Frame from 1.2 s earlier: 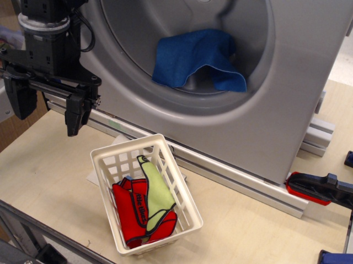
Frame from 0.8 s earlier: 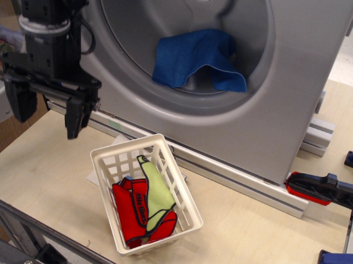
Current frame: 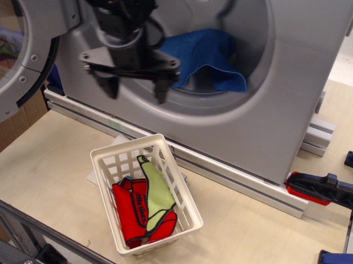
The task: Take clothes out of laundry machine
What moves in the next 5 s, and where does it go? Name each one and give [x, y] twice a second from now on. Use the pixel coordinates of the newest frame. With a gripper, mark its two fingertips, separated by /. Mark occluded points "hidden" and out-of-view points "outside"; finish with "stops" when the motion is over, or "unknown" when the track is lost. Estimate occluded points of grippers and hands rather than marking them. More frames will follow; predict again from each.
blue cloth: [196, 58] [196, 58] [196, 58] [194, 60] [192, 65] [177, 80] [152, 99] [147, 150] [138, 180] [143, 182] [141, 183]
black robot gripper: [114, 98]/[161, 103] [151, 60]/[198, 59] [177, 58]/[221, 58] [189, 63]/[223, 64] [191, 69]/[210, 72] [170, 80]/[182, 84] [136, 95]/[148, 100] [132, 154]/[144, 159] [119, 195]/[132, 200] [124, 204]/[141, 208] [109, 204]/[143, 206]

